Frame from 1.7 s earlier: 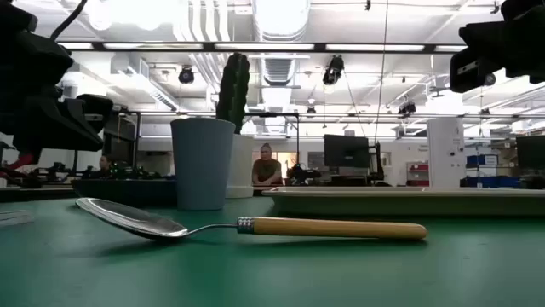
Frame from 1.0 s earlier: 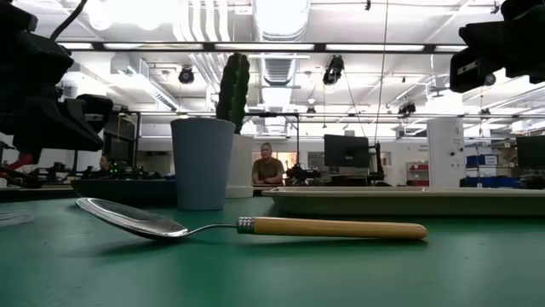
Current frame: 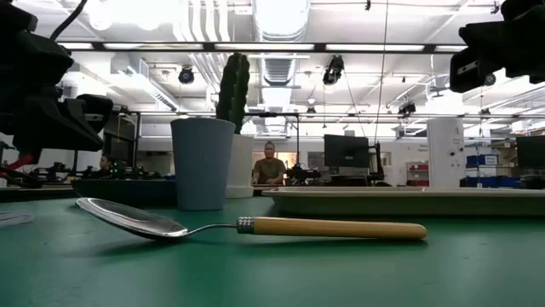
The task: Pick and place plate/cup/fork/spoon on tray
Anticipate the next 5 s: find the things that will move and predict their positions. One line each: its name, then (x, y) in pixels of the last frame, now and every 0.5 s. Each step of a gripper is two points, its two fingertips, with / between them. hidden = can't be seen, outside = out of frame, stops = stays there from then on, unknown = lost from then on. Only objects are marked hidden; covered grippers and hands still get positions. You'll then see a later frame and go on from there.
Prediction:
robot's left gripper: (97, 151)/(97, 151) (97, 151)/(97, 151) (97, 151)/(97, 151) (103, 144)/(103, 144) (115, 117)/(115, 117) (127, 10)/(127, 10) outside outside outside (170, 45)/(170, 45) (138, 132)/(138, 132)
robot's right gripper: (469, 34)/(468, 34) (469, 34)/(468, 34) (469, 34)/(468, 34) (468, 30)/(468, 30) (469, 9)/(469, 9) outside outside outside outside stops

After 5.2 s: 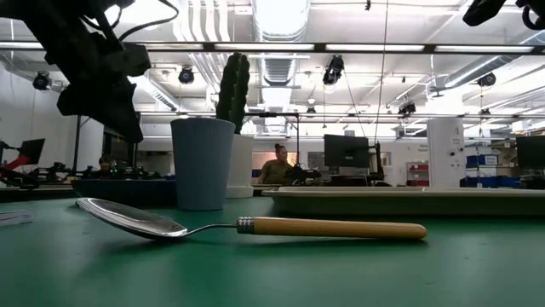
dark gray plate: (136, 193) (136, 193) (136, 193) (129, 187) (121, 182) (122, 163) (137, 125) (155, 85) (192, 58) (267, 40) (344, 69)
robot's left gripper: (137, 139)/(137, 139) (135, 143)/(135, 143) (127, 155)/(125, 159) (108, 190)/(99, 200) (109, 188)/(109, 188) (126, 152)/(126, 152) (140, 111)/(140, 111) (158, 66)/(158, 66) (194, 29)/(194, 29) outside (365, 24)/(365, 24)

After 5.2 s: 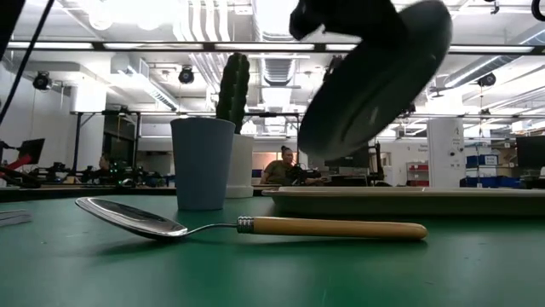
dark gray plate: (375, 81) (362, 127) (358, 160) (366, 188) (366, 188) (366, 188) (366, 188) (361, 187) (353, 187) (349, 187) (340, 187)
robot's left gripper: (394, 38)/(394, 38) (383, 111)/(383, 111) (378, 144)/(379, 145) (371, 147)/(380, 148) (339, 41)/(345, 39) outside outside stops
robot's right gripper: outside outside outside outside (415, 40)/(415, 40) (363, 113)/(363, 113) (338, 175)/(338, 175) (330, 190)/(330, 190) (318, 176)/(318, 176) (334, 169)/(334, 169) (318, 196)/(318, 196)

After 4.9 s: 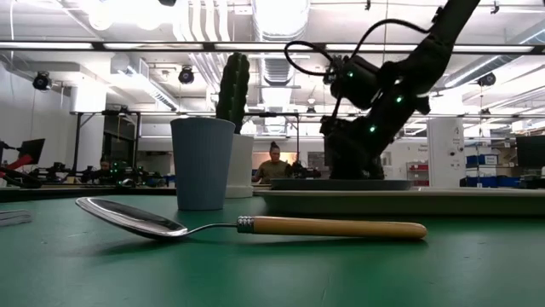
beige tray: (412, 202) (395, 201) stops
robot's left gripper: outside outside outside (149, 81)/(143, 74) (140, 106)/(134, 103) (142, 104)/(136, 101) (152, 99)/(148, 97) (155, 96)/(152, 95) stops
robot's right gripper: (322, 196)/(322, 196) (315, 186)/(315, 186) (311, 119)/(311, 119) (310, 54)/(310, 55) (232, 45)/(232, 45) (202, 73)/(202, 74) (199, 79)/(203, 86) (192, 109)/(196, 113) (195, 116)/(199, 119) stops

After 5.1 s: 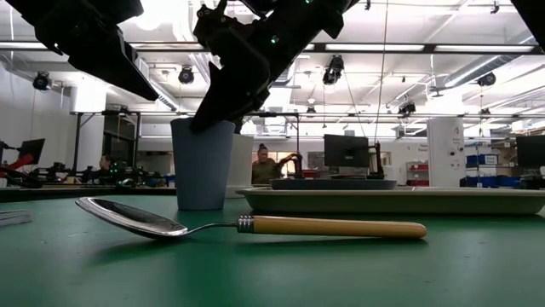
blue cup: (203, 163) (211, 141) (224, 119) (302, 107) (316, 135) (309, 154) (307, 159) stops
robot's left gripper: (155, 96)/(152, 95) (155, 95)/(152, 94) (161, 88)/(159, 86) (170, 76)/(169, 72) (172, 73)/(171, 69) (176, 67)/(176, 62) (178, 64)/(178, 58) (176, 87)/(177, 80) (179, 114)/(177, 105) (183, 112)/(182, 102) (184, 111)/(183, 102)
robot's right gripper: (196, 120)/(200, 122) (197, 117)/(199, 117) (220, 62)/(220, 62) (299, 60)/(299, 60) (314, 89)/(314, 89) (306, 112)/(305, 112) (290, 105)/(289, 105) (304, 45)/(301, 53) outside (383, 90)/(358, 103) (352, 159)/(336, 159)

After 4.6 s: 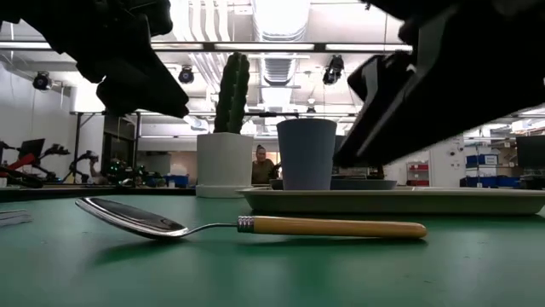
spoon with wooden handle: (251, 223) (251, 223) (248, 224) (274, 138) (336, 29) (370, 101) (378, 158) hidden hidden hidden hidden
robot's right gripper: (385, 129)/(359, 136) (323, 134)/(310, 139) (310, 221)/(299, 214) (319, 162)/(315, 163) (350, 2)/(348, 5) (374, 103)/(374, 103) (371, 143)/(371, 144) (361, 180)/(360, 179) (363, 187)/(360, 186) (382, 131)/(379, 138) outside

